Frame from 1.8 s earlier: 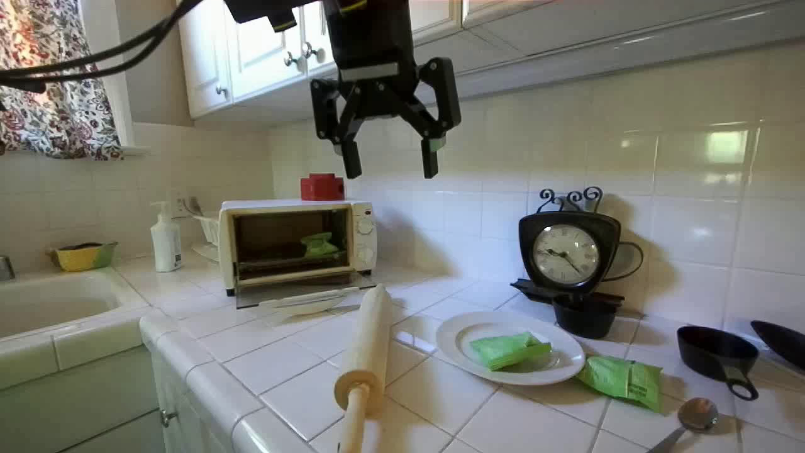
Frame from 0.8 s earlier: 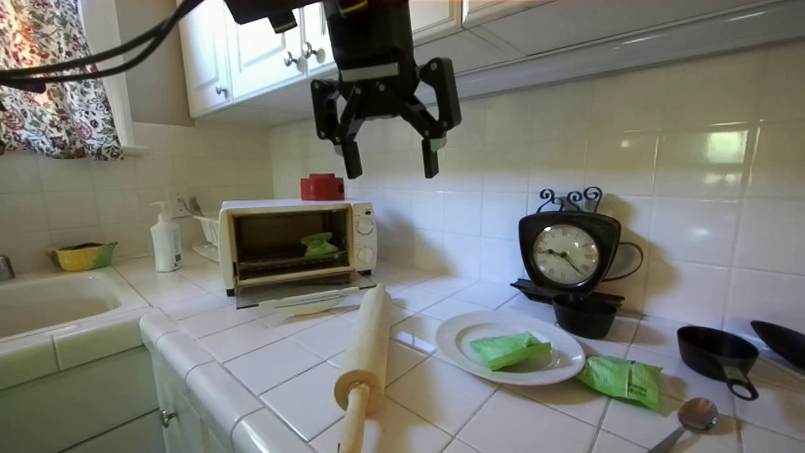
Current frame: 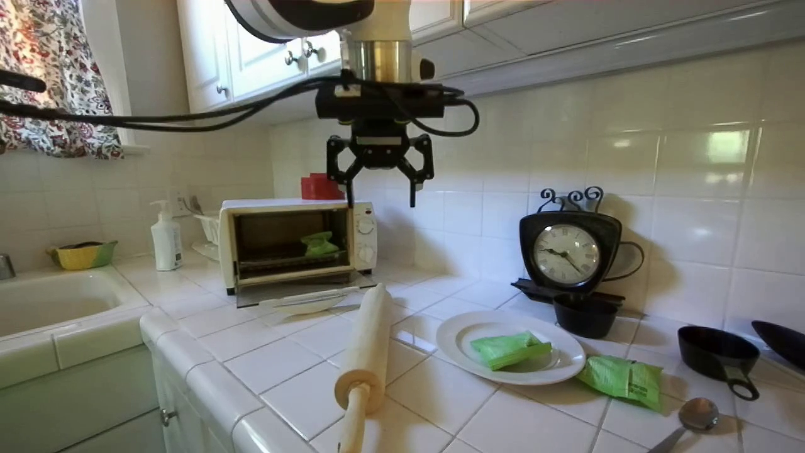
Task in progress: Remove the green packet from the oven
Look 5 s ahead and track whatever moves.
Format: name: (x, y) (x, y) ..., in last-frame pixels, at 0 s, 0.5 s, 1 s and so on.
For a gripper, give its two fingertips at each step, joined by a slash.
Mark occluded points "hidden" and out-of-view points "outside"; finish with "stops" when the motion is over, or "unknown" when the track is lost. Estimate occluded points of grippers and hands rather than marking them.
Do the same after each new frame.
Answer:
gripper: (411, 206)/(355, 208) (405, 226)/(357, 232) (413, 225)/(367, 232) (365, 233)/(321, 238) (325, 256)/(279, 264) (368, 250)/(328, 268) (353, 247)/(319, 265) (357, 238)/(326, 257) (338, 234)/(308, 252) (334, 241)/(305, 259) (337, 243)/(309, 261)

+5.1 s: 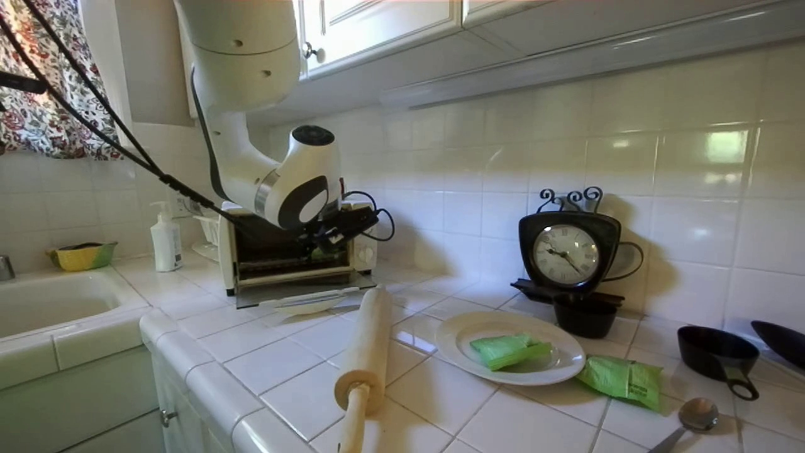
gripper: (337, 243)/(309, 261) (341, 233)/(312, 250) (332, 227)/(303, 243) (325, 233)/(296, 250) (334, 239)/(312, 252) (323, 239)/(317, 243) (319, 240)/(319, 240) (332, 238)/(332, 239) (332, 227)/(325, 231) (327, 210)/(301, 226) (324, 212)/(292, 230)

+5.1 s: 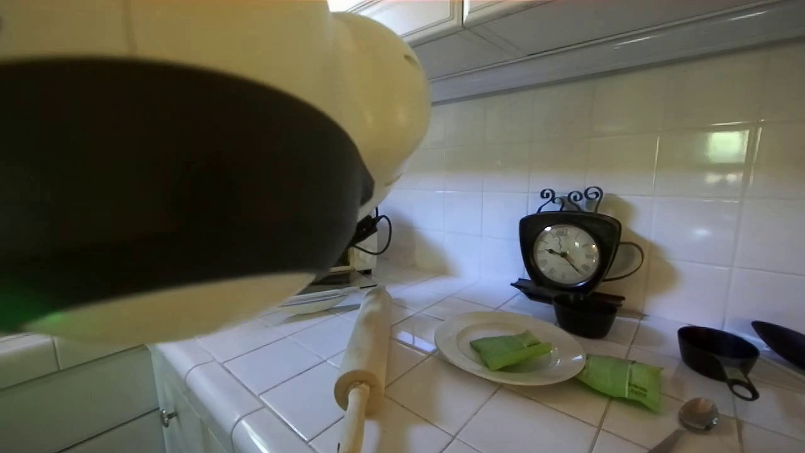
gripper: (324, 212)/(292, 230) (324, 212)/(292, 229) (324, 209)/(290, 225) (310, 206)/(274, 222) (310, 205)/(274, 221) (310, 205)/(274, 221) (310, 205)/(274, 221) (310, 205)/(274, 221) (310, 206)/(275, 221) (297, 202)/(258, 213) (311, 209)/(269, 216)

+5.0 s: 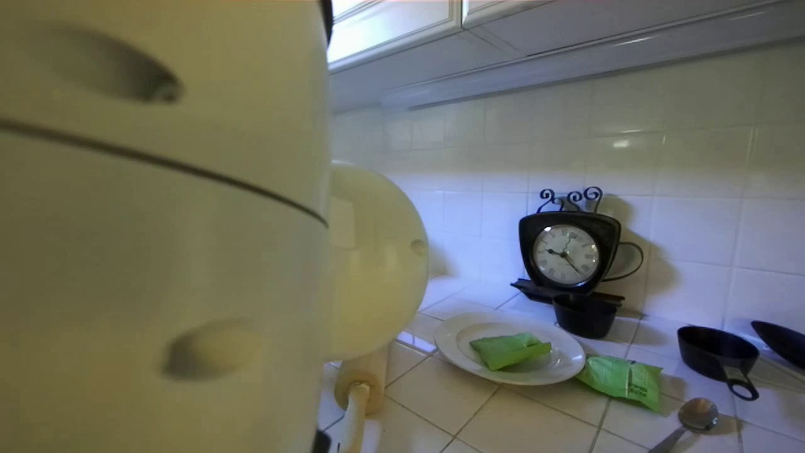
gripper: (311, 209)/(269, 216) (320, 215)/(278, 216) (311, 219)/(272, 219) (329, 232)/(291, 233) (327, 229)/(291, 234) (320, 230)/(285, 236) (326, 230)/(291, 234) (316, 236)/(282, 239) (322, 240)/(288, 243) (338, 242)/(306, 246) (327, 230)/(295, 236)

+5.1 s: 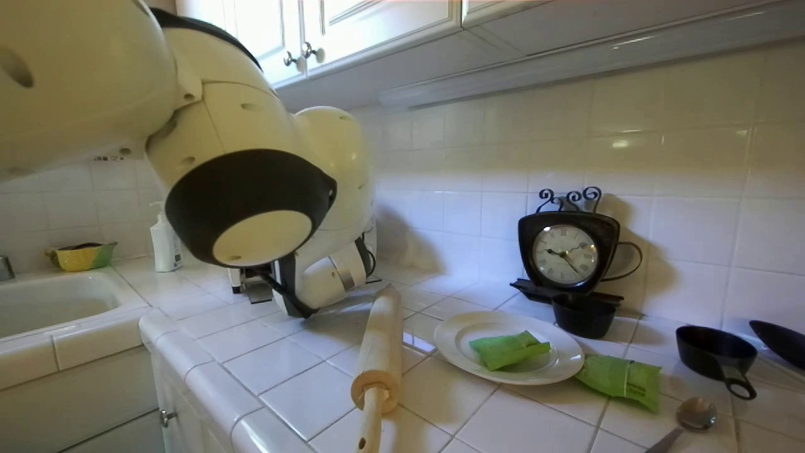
gripper: (319, 227)/(287, 235) (314, 222)/(282, 231) (333, 229)/(301, 237) (313, 229)/(282, 238) (313, 233)/(283, 238) (325, 233)/(310, 235) (311, 219)/(307, 220) (302, 220)/(298, 221) (301, 220)/(295, 220) (300, 227)/(295, 227) (306, 222)/(301, 224)

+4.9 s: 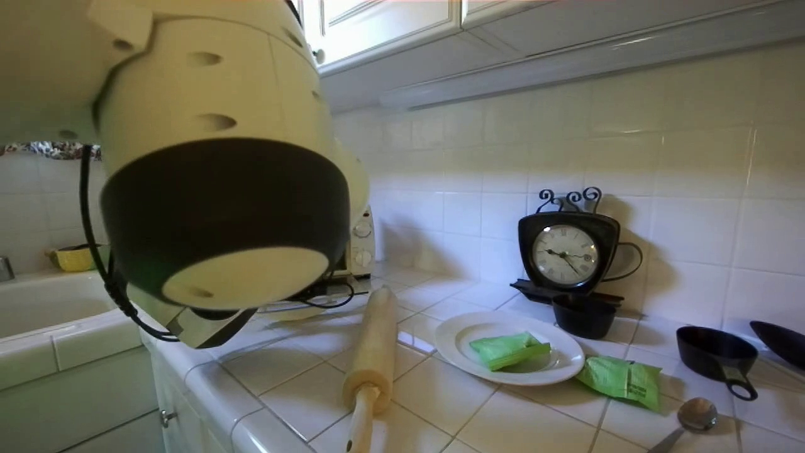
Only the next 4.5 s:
green packet: hidden hidden (341, 248) (332, 219) (322, 213) (326, 214) (335, 235) (350, 264) (367, 283) (379, 296)
gripper: (302, 224)/(297, 224) (337, 223)/(331, 225) (338, 231)/(332, 232) (318, 201)/(312, 203) (313, 202)/(307, 205) (312, 201)/(306, 203) (326, 229)/(320, 231) (338, 259)/(332, 260) (362, 273)/(356, 273) (388, 280)/(381, 280)

